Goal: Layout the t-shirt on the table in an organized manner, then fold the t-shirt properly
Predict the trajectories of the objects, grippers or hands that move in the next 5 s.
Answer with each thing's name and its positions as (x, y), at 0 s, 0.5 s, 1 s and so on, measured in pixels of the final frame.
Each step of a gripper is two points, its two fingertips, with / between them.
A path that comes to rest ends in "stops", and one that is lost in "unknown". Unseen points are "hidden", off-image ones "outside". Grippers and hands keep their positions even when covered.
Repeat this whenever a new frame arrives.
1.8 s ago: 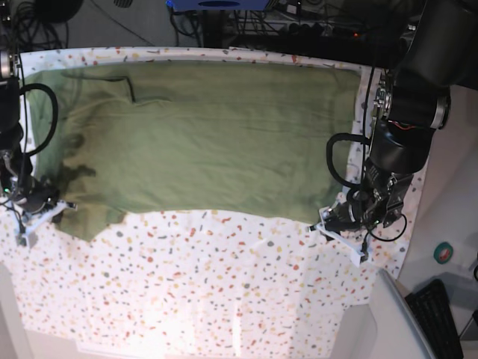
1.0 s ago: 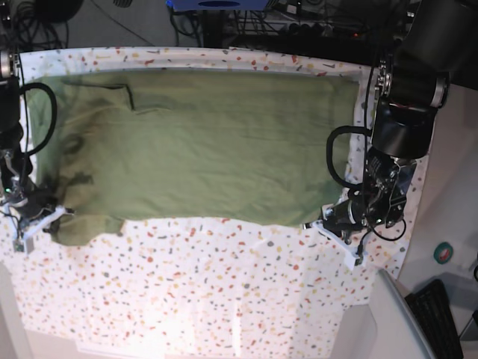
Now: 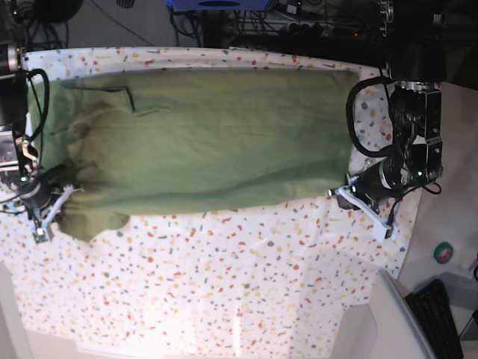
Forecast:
green t-shirt: (190, 144) (187, 137) (184, 133) (182, 132) (181, 132) (181, 132) (181, 132) (181, 135) (185, 139) (191, 141) (190, 135)
robot's left gripper: (342, 204)/(341, 204) (342, 188)/(341, 188) (339, 175)/(337, 175) (338, 175)/(337, 175) (339, 175)/(338, 175) (339, 175)/(338, 175) (339, 175)/(338, 175) (339, 179)/(338, 179) (354, 193)/(353, 193) (360, 190)/(358, 190) (357, 166)/(356, 166)
robot's right gripper: (57, 224)/(55, 224) (46, 219)/(45, 219) (48, 203)/(40, 203) (45, 249)/(29, 246) (52, 232)/(37, 230) (51, 221)/(36, 219) (53, 218)/(50, 218) (53, 231)/(51, 231) (57, 239)/(56, 239) (64, 238)/(62, 238) (62, 237)/(61, 238)

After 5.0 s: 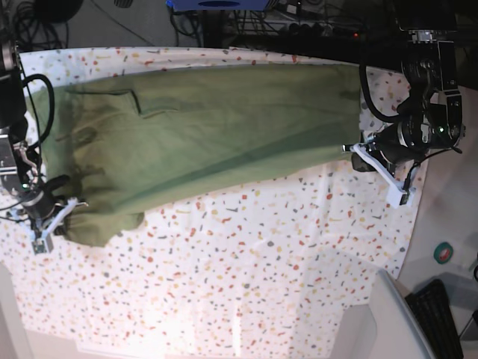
green t-shirt: (190, 135) (191, 128) (193, 123) (196, 119) (195, 116) (195, 115) (194, 114) (193, 111) (192, 109) (191, 109) (186, 120)
robot's left gripper: (357, 166)/(356, 166) (354, 149)/(353, 149) (358, 142)/(357, 142) (361, 144)/(360, 144) (353, 141)/(352, 141) (355, 143)/(354, 143) (351, 140)/(350, 140) (344, 137)/(343, 137) (353, 137)/(338, 135) (364, 155)/(327, 152) (309, 123)/(309, 123)
robot's right gripper: (62, 237)/(61, 238) (61, 215)/(60, 215) (53, 192)/(52, 192) (47, 193)/(46, 193) (51, 160)/(50, 160) (46, 161)/(45, 161) (40, 157)/(39, 157) (39, 144)/(38, 144) (34, 142)/(17, 140) (32, 146)/(14, 144) (39, 132)/(39, 132)

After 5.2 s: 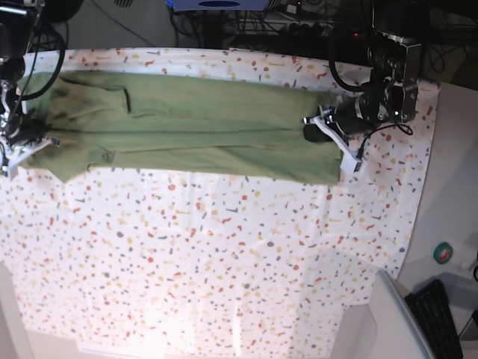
green t-shirt: (182, 126) (186, 134) (190, 140) (190, 139) (190, 139) (189, 139) (188, 139) (188, 138) (188, 138) (188, 138) (186, 162)
robot's left gripper: (313, 134)/(313, 134) (324, 141)/(324, 141) (361, 157)/(361, 157) (385, 135)/(385, 135) (384, 137)/(384, 137) (385, 136)/(385, 136) (385, 136)/(385, 136) (385, 136)/(385, 136) (383, 137)/(382, 137) (324, 135)/(324, 135) (318, 162)/(318, 162)
robot's right gripper: (38, 146)/(38, 146) (34, 163)/(34, 163) (53, 216)/(39, 211) (85, 210)/(63, 206) (81, 204)/(59, 204) (71, 201)/(70, 201) (59, 205)/(59, 205) (61, 175)/(60, 175) (66, 146)/(56, 144) (59, 137)/(58, 136) (62, 168)/(61, 168)

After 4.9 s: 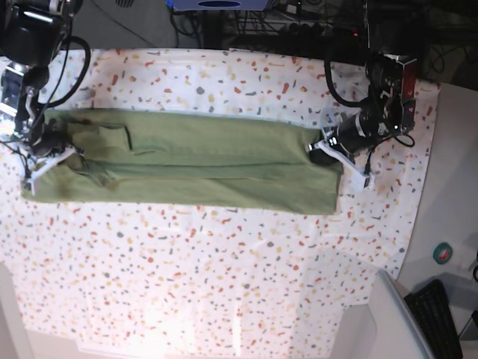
green t-shirt: (185, 161) (187, 165) (187, 165) (187, 165) (189, 165) (197, 163) (205, 161) (184, 162) (172, 161) stops
robot's left gripper: (317, 155)/(317, 155) (332, 148)/(332, 148) (367, 172)/(363, 173) (361, 166)/(336, 191) (345, 172)/(327, 185) (343, 170)/(340, 171) (341, 170)/(339, 171) (265, 178)/(261, 178) (224, 176)/(221, 176) (215, 184)/(212, 184) (202, 181)/(199, 181)
robot's right gripper: (62, 160)/(61, 160) (53, 167)/(52, 167) (44, 177)/(43, 177) (45, 176)/(44, 175) (44, 174)/(43, 174) (46, 164)/(45, 164) (46, 162)/(45, 162) (46, 162)/(45, 162) (45, 163)/(45, 163) (45, 167)/(44, 167) (45, 167)/(44, 167)

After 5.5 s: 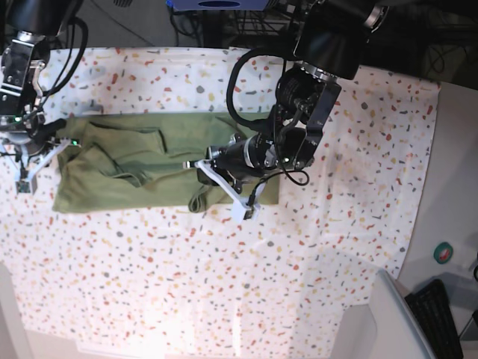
green t-shirt: (167, 161) (167, 161) (167, 161) (167, 161) (167, 161) (178, 162) (188, 162) (198, 163) stops
robot's left gripper: (205, 179)/(202, 179) (206, 183)/(202, 183) (205, 188)/(201, 188) (204, 188)/(201, 188) (196, 179)/(161, 179) (221, 178)/(221, 178) (260, 159)/(260, 159) (301, 186)/(301, 186) (374, 154)/(374, 154) (359, 151)/(359, 151) (320, 162)/(320, 162)
robot's right gripper: (45, 168)/(44, 168) (45, 169)/(44, 169) (45, 169)/(44, 169) (45, 169)/(44, 169) (45, 169)/(44, 169) (41, 176)/(41, 176) (47, 187)/(33, 178) (79, 177)/(64, 168) (87, 176)/(68, 166) (109, 173)/(90, 163) (117, 168)/(98, 161)

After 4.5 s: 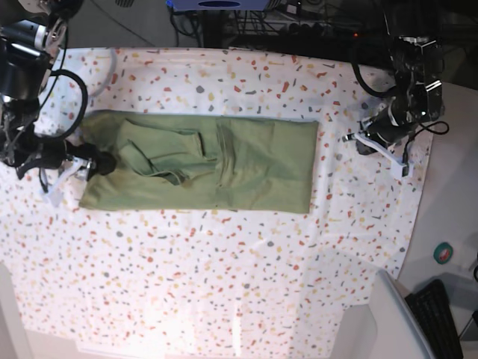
green t-shirt: (198, 163) (198, 163) (198, 163) (198, 163) (191, 169) (196, 172) (214, 171) (226, 170) (235, 169) stops
robot's left gripper: (359, 151)/(359, 151) (320, 162)/(320, 162) (320, 164)/(320, 164) (320, 163)/(320, 163) (305, 164)/(305, 164) (285, 170)/(285, 170) (288, 169)/(288, 169) (292, 165)/(292, 165) stops
robot's right gripper: (109, 173)/(90, 163) (117, 168)/(98, 161) (117, 167)/(103, 161) (115, 168)/(113, 167) (102, 182)/(100, 181) (129, 198)/(127, 198) (194, 180)/(192, 180) (232, 181)/(230, 181) (248, 177)/(246, 178) (256, 186)/(254, 186) (256, 179)/(254, 180)

